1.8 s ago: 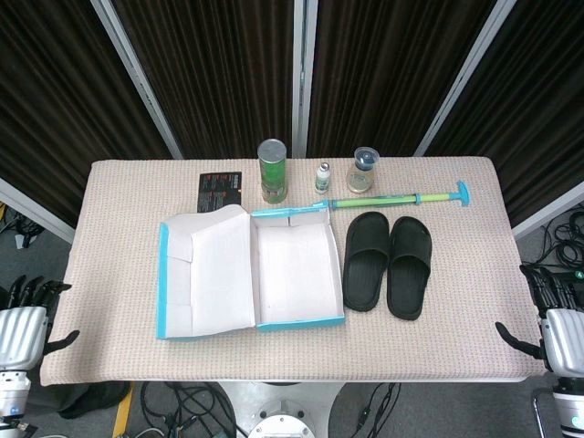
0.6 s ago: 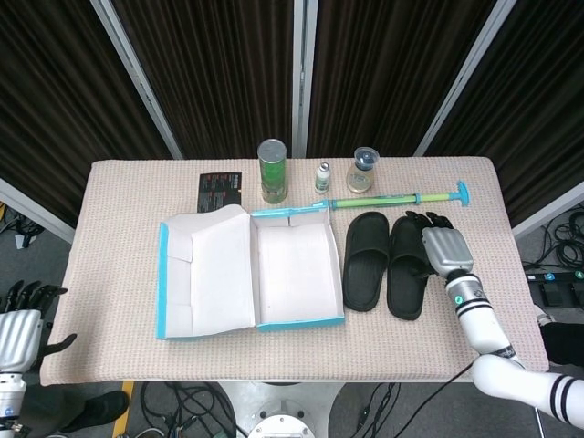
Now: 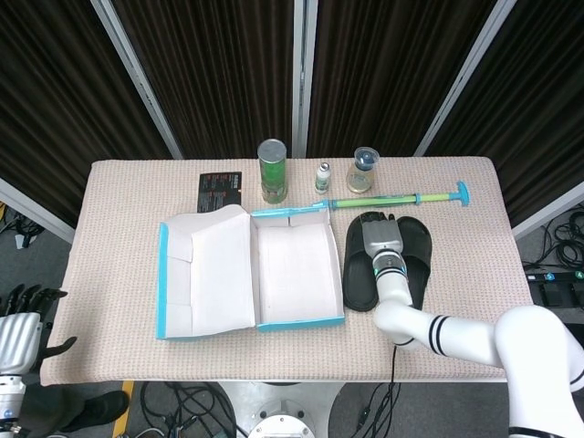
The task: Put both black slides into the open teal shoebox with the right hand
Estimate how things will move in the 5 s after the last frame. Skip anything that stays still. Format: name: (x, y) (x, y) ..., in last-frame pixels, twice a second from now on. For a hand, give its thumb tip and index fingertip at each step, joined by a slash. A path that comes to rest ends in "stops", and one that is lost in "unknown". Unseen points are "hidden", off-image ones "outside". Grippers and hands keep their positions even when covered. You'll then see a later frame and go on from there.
black slide sandal: (366, 261) (366, 261) (362, 260) (356, 251) (368, 241) (346, 245) (304, 253) (277, 257) (269, 261) (267, 265) (266, 270)
left robot hand: (76, 339)/(68, 293) (73, 340)/(65, 295) (71, 341)/(62, 296) (71, 342)/(62, 297) (74, 339)/(66, 294) (71, 340)/(62, 295) (68, 342)/(59, 297) stops
right robot hand: (367, 255)/(362, 218) (365, 253)/(359, 220) (361, 252)/(354, 219) (357, 243)/(349, 208) (376, 236)/(363, 195) (357, 239)/(341, 199) (315, 246)/(301, 207) (287, 252)/(275, 212) (280, 256)/(269, 216) (278, 261)/(266, 221) (275, 265)/(260, 226)

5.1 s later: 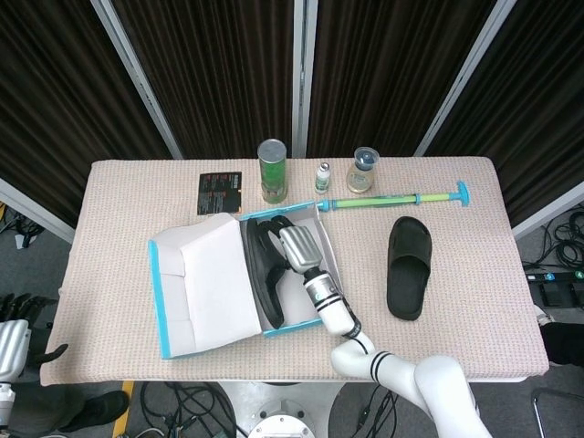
right robot hand: (275, 266)/(259, 227) (274, 266)/(256, 231) (275, 268)/(258, 239) (275, 274)/(253, 231) (279, 281)/(255, 229) (281, 299)/(256, 254) (279, 320)/(250, 281) (282, 327)/(252, 291) (282, 331)/(253, 295) (322, 287)/(300, 235) (385, 269)/(380, 220)

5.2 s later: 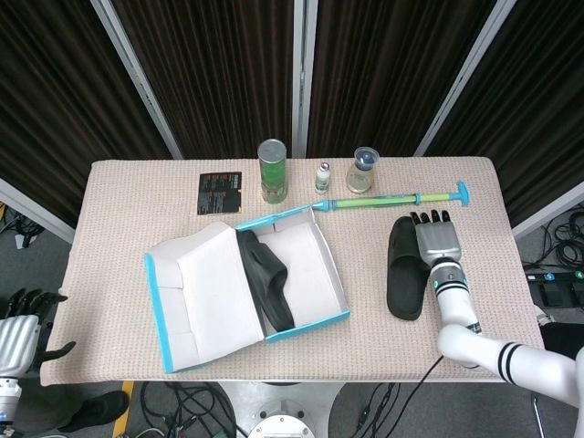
black slide sandal: (409, 267) (409, 267) (406, 267) (391, 259) (367, 236) (324, 243) (294, 250) (300, 259) (301, 264) stops
right robot hand: (410, 261)/(412, 214) (403, 258)/(399, 221) (399, 257)/(388, 226) (392, 249)/(382, 212) (380, 229)/(364, 186) (336, 235)/(317, 194) (304, 244)/(287, 203) (312, 253)/(296, 212) (313, 262)/(294, 215) (313, 268)/(293, 212) (314, 269)/(294, 219)

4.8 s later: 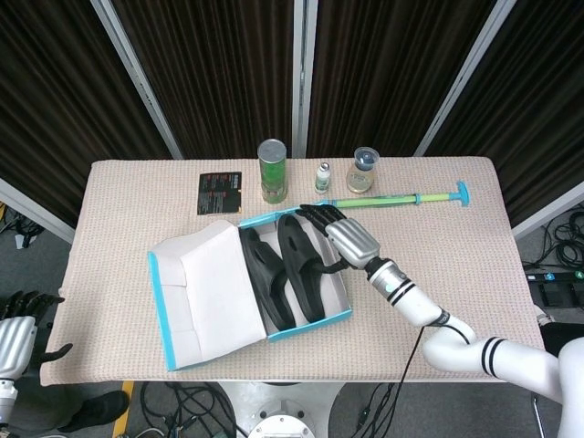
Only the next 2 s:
right robot hand: (316, 266)/(296, 212) (311, 274)/(291, 229) (310, 279)/(292, 242) (313, 277)/(296, 240) (383, 272)/(376, 227)

